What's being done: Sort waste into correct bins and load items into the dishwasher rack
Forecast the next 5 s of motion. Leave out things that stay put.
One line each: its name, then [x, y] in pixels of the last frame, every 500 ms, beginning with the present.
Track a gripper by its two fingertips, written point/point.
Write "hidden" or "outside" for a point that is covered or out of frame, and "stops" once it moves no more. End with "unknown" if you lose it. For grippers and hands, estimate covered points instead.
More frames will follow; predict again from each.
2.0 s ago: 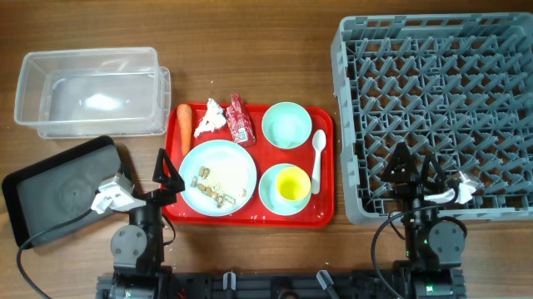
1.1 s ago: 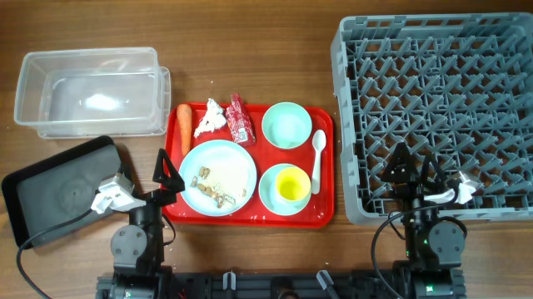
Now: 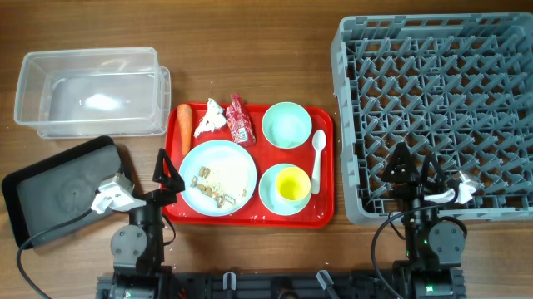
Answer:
yellow cup: [292, 184] [292, 184] [292, 184] [292, 184] [290, 177] [277, 139] [264, 102] [274, 84] [349, 110] [425, 136] [430, 151]
robot's left gripper: [126, 165]/[161, 151] [134, 158]/[171, 150] [141, 147]/[179, 146] [174, 92]/[211, 83] [245, 145]/[282, 147] [273, 173]/[289, 179] [275, 141]/[276, 141] [253, 90]/[253, 90] [264, 103]/[268, 94] [229, 87]/[245, 70] [226, 94]/[244, 75]
robot's right gripper: [401, 146]/[428, 157] [410, 144]/[419, 158] [398, 143]/[429, 145] [353, 107]/[386, 108] [369, 110]/[411, 118] [367, 107]/[407, 118] [366, 107]/[406, 118] [316, 103]/[330, 81] [279, 119]/[283, 97] [425, 138]/[448, 154] [409, 133]/[444, 157]

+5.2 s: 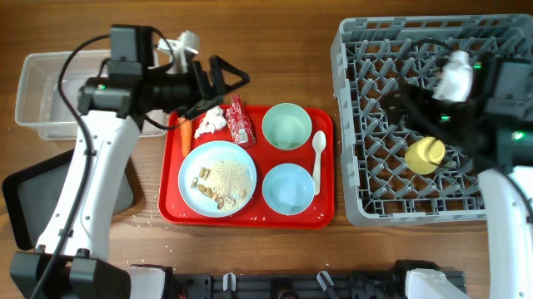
green bowl: [286, 125] [288, 122] [290, 118] [408, 44] [445, 42] [434, 67] [414, 85] [406, 92] stops
robot's left gripper: [223, 98]/[248, 80] [138, 108]/[164, 77] [126, 113]/[150, 79] stops
robot's right gripper: [382, 102]/[412, 111] [302, 117]/[317, 119] [310, 128]/[310, 128] [478, 48]/[479, 48] [458, 39]/[458, 39] [451, 62]/[451, 62] [371, 80]/[403, 66] [296, 162]/[316, 158] [305, 181]/[305, 181] [398, 86]/[398, 86] outside

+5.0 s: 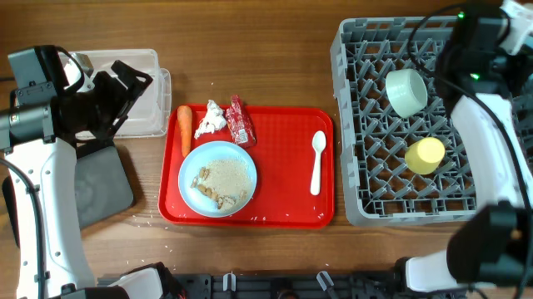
light blue bowl: hidden [491, 76] [491, 77] [489, 78] [485, 78] hidden [454, 96] stops
white plastic spoon: [317, 161] [317, 161] [317, 161] [317, 161] [317, 161] [317, 161] [317, 161] [317, 161] [322, 156] [346, 128] [361, 115]
robot's right gripper: outside [507, 71]/[508, 70] [505, 81]/[505, 81] [509, 79]/[509, 79] [444, 99]/[474, 88] [396, 85]/[417, 86] [302, 161]/[322, 159] [309, 162]/[326, 164] [315, 165]/[317, 165] [366, 100]/[369, 100] [343, 97]/[364, 95]

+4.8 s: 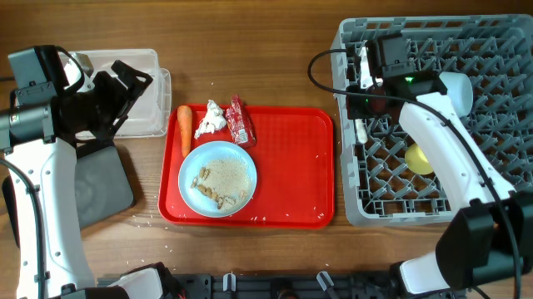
red wrapper: [240, 121] [240, 121] [240, 121] [240, 121] [240, 121] [240, 121] [240, 121] [240, 121] [240, 121] [176, 100] [125, 93]
robot's left gripper: [126, 113]/[150, 79] [126, 113]/[150, 79] [126, 113]/[150, 79] [126, 113]/[150, 79] [126, 113]/[150, 79] [133, 110]/[156, 77] [229, 91]/[270, 82] [226, 125]/[253, 114] [233, 129]/[249, 123] [196, 99]/[196, 99] [113, 95]/[137, 63]
robot's right gripper: [350, 106]/[369, 104] [341, 90]/[383, 82] [377, 114]/[429, 106] [359, 155]/[405, 140] [352, 164]/[395, 151] stops

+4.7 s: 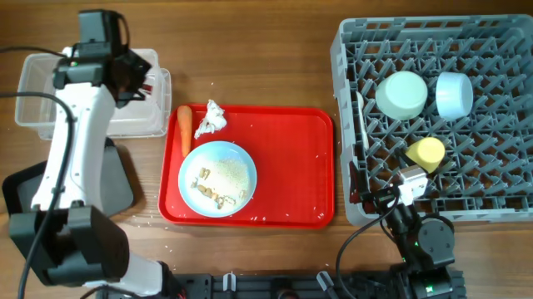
red wrapper: [133, 86] [119, 97] [104, 109] stops
crumpled white napkin: [211, 119] [211, 119] [211, 119] hidden hidden [133, 94] [133, 94] hidden [133, 94] [135, 91] [136, 90]
carrot: [185, 130] [185, 130] [185, 130] [185, 130] [185, 130] [185, 130] [181, 122] [142, 147] [105, 208] [119, 206] [124, 203]
black tray: [68, 192] [68, 192] [68, 192] [68, 192] [68, 192] [68, 192] [68, 192] [68, 192] [70, 191] [88, 182] [96, 178]
robot's left gripper: [134, 79]/[134, 78] [156, 98]/[180, 80] [206, 127]/[227, 123] [169, 83]/[169, 83] [137, 108]/[162, 89] [173, 127]/[201, 117] [183, 133]/[188, 131] [117, 130]/[123, 124] [95, 183]/[98, 164] [140, 155]/[140, 155] [210, 153]/[228, 149]

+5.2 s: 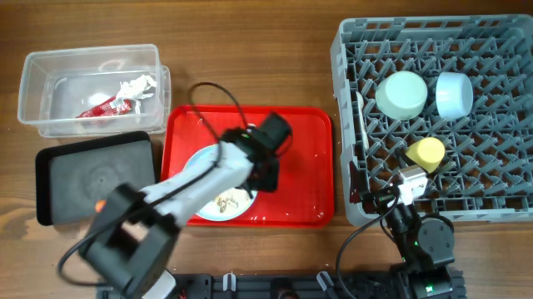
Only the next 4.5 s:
light blue plate: [220, 182] [218, 174] [202, 157] [168, 156] [141, 149] [93, 136] [83, 150] [300, 63] [351, 86] [368, 105]
rice and peanut scraps: [222, 188] [221, 179] hidden [156, 164] [133, 173] [122, 174] [115, 177] [109, 177] stops
robot's left gripper: [250, 182]/[266, 184] [255, 178]/[255, 178] [231, 152]/[231, 152] [219, 146]/[219, 146] [156, 125]/[157, 125] [89, 121]/[89, 121] [78, 142]/[78, 142] [319, 48]/[319, 48] [354, 67]/[354, 66] [261, 85]/[290, 65]

